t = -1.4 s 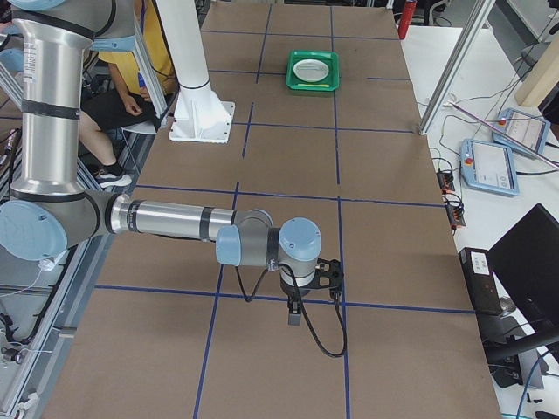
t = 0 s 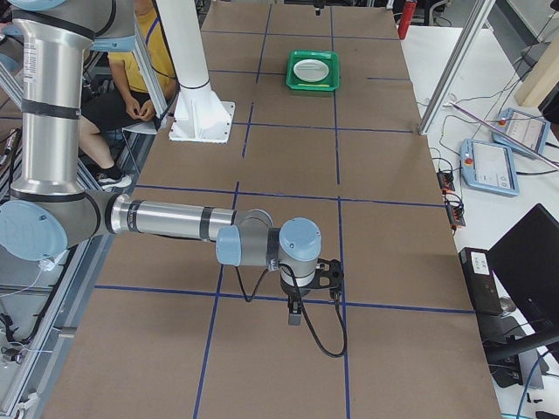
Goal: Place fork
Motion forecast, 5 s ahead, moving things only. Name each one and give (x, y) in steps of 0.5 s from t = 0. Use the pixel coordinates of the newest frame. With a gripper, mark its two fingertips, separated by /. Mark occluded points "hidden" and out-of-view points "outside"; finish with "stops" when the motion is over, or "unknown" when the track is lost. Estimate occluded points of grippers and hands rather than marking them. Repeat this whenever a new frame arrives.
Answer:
pale green plastic fork: (311, 70) (311, 70) (311, 70) (311, 70) (311, 70) (310, 70) (309, 69) (309, 64) (314, 53) stops
robot's left gripper: (320, 15)/(316, 22) (319, 49)/(318, 57) (316, 61)/(315, 68) (313, 65)/(312, 71) (311, 67)/(310, 73) (310, 70)/(309, 75) (308, 72)/(307, 73) (308, 65)/(308, 67) (313, 52)/(313, 53) stops

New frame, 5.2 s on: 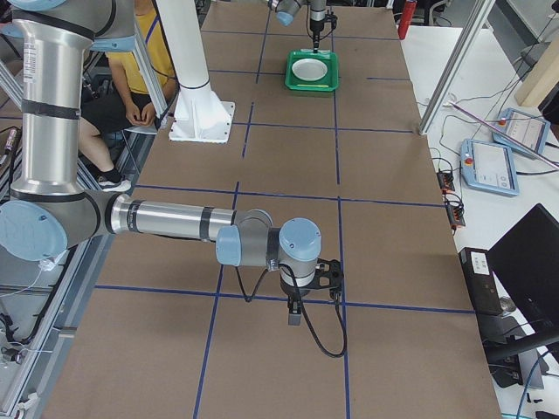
robot's left gripper: (313, 55)/(313, 56) (313, 56)/(313, 57) (312, 57)/(312, 60) (312, 51)/(312, 59) (317, 27)/(315, 35) outside/(313, 4) outside stops

